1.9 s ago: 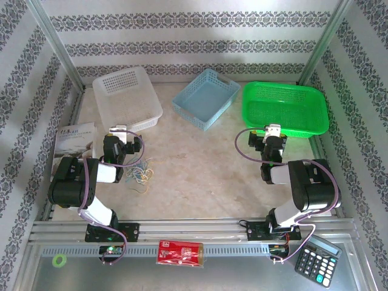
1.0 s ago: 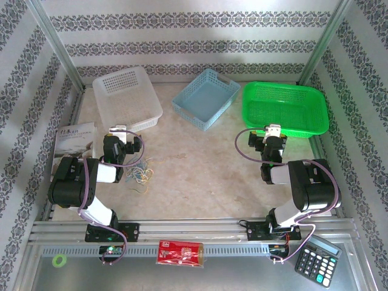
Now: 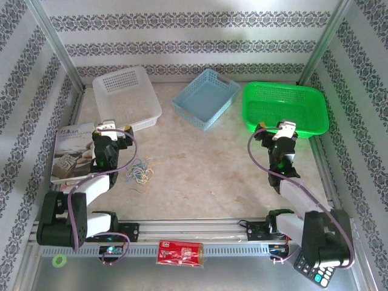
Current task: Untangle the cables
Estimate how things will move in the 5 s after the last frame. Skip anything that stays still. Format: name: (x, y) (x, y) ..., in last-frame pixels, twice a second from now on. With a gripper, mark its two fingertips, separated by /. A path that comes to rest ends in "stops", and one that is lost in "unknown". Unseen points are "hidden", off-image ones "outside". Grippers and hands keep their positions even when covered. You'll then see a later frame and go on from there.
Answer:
tangled cable bundle: (139, 173) (139, 173) (139, 173) (141, 173) (147, 173) (153, 173) (157, 173) stops
yellow cable: (143, 170) (143, 170) (143, 170) (145, 169) (153, 167) (161, 165) (166, 163) stops
yellow cable: (142, 180) (142, 180) (142, 180) (143, 180) (149, 180) (155, 179) (159, 179) stops
robot's left gripper: (104, 129)/(126, 127) (96, 126)/(117, 118) (111, 146)/(130, 137) (121, 172)/(139, 162) (130, 169)/(148, 160) (150, 168)/(168, 162) (143, 155)/(162, 148) (130, 150)/(148, 140) (129, 153)/(147, 143) stops
robot's right gripper: (264, 124)/(286, 129) (262, 120)/(276, 127) (205, 145)/(218, 144) (188, 157)/(206, 155) (198, 149)/(213, 148) (198, 153)/(209, 153) (182, 149)/(190, 148) (175, 149)/(181, 148) (174, 148)/(178, 147) (176, 148)/(179, 148) (177, 149)/(177, 149)

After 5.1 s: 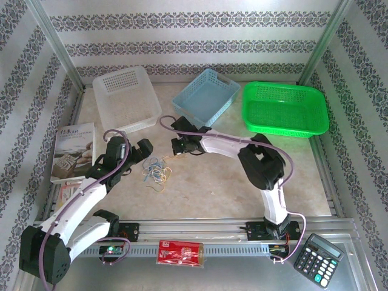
tangled cable bundle: (157, 173) (182, 151) (182, 160) stops
yellow cable: (168, 162) (183, 143) (184, 147) (185, 141) (186, 125) (188, 112) (232, 99) (264, 102) (280, 108) (283, 110) (283, 110)
yellow cable: (159, 179) (185, 157) (185, 162) (185, 163) (186, 160) stops
robot's left gripper: (131, 155)/(148, 145) (141, 147)/(158, 141) (161, 147)/(178, 149) (172, 143)/(185, 147) (179, 146)/(184, 148) (176, 152)/(183, 153) (170, 143)/(186, 145) (170, 138)/(186, 139) (172, 137)/(188, 137) (173, 138)/(188, 138) (159, 146)/(176, 143)
robot's right gripper: (178, 147)/(178, 147) (181, 123)/(181, 123) (183, 125)/(183, 125) (181, 126)/(182, 126) (182, 114)/(182, 114) (202, 93)/(202, 93) (240, 87)/(240, 87) (283, 81)/(283, 81) (291, 86)/(291, 86) (280, 76)/(291, 83) (229, 101)/(238, 104)

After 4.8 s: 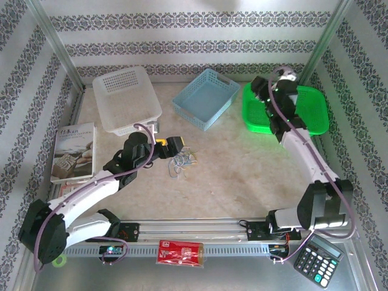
robot's left gripper: (166, 141)/(182, 140) (155, 155)/(172, 150) (156, 156)/(173, 151) (158, 158)/(175, 153) (160, 157)/(177, 153) (162, 155)/(178, 152) (169, 137)/(177, 132) (179, 137)/(183, 133) (184, 133)/(184, 133) (188, 122)/(188, 122) (191, 124)/(191, 124)
robot's right gripper: (257, 79)/(267, 85) (204, 129)/(213, 130) (199, 146)/(207, 147) (198, 146)/(199, 146) (193, 141)/(193, 141) (192, 144)/(192, 144) (193, 146)/(193, 146) (192, 147)/(192, 147) (191, 147)/(192, 147) (189, 147)/(197, 145) (190, 139)/(198, 136)

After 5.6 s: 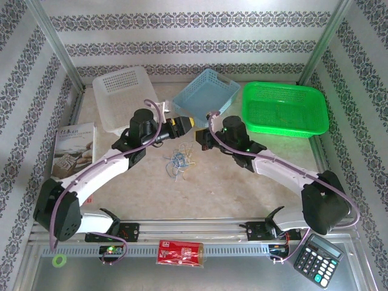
yellow cable: (188, 153) (190, 150) (190, 146) (190, 138) (189, 116) (208, 108) hidden hidden hidden (285, 115) (285, 115)
robot's left gripper: (186, 123)/(193, 121) (171, 143)/(183, 144) (182, 140)/(196, 145) (188, 140)/(194, 142) (187, 148)/(190, 149) (180, 145)/(190, 147) (173, 145)/(190, 147) (174, 145)/(191, 145) (177, 140)/(194, 140) (176, 142)/(193, 142) (171, 149)/(188, 148)
robot's right gripper: (195, 133)/(195, 133) (197, 128)/(198, 128) (192, 128)/(193, 128) (190, 121)/(190, 120) (195, 107)/(195, 107) (223, 98)/(223, 98) (241, 101)/(242, 101) (275, 94)/(276, 94) (278, 86)/(287, 94) (241, 95)/(250, 100) (208, 149)/(217, 150)

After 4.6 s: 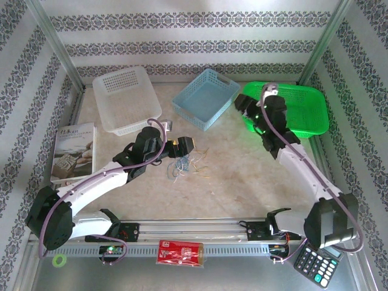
robot's left gripper: (176, 142)/(193, 142) (171, 149)/(188, 148) (177, 159)/(192, 159) (200, 158)/(211, 164) (203, 163)/(210, 168) (206, 165)/(206, 165) (193, 154)/(193, 154) (192, 151)/(192, 151) (190, 151)/(190, 151) (189, 151)/(189, 151) (179, 156)/(185, 154)
robot's right gripper: (240, 96)/(249, 100) (207, 149)/(217, 150) (214, 168)/(223, 170) (229, 162)/(238, 165) (231, 163)/(239, 167) (228, 163)/(235, 166) (220, 159)/(228, 163) (200, 156)/(208, 159) (191, 160)/(197, 161) (195, 160)/(195, 160) (202, 137)/(202, 137)

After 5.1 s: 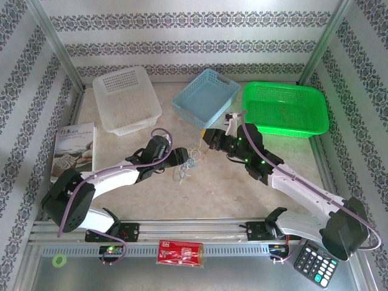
robot's left gripper: (175, 157)/(186, 154) (166, 149)/(183, 146) (173, 146)/(189, 145) (185, 150)/(190, 149) (184, 160)/(191, 160) (198, 163)/(209, 163) (205, 154)/(215, 153) (208, 153)/(215, 152) (212, 152)/(212, 152) (196, 163)/(196, 163) (182, 166)/(186, 164)
robot's right gripper: (202, 132)/(202, 132) (200, 129)/(200, 129) (200, 130)/(200, 130) (200, 131)/(200, 131) (203, 129)/(203, 129) (202, 129)/(202, 129) (203, 131)/(203, 131) (203, 131)/(203, 131) (203, 131)/(204, 131) (225, 125)/(225, 125) (222, 126)/(222, 126)

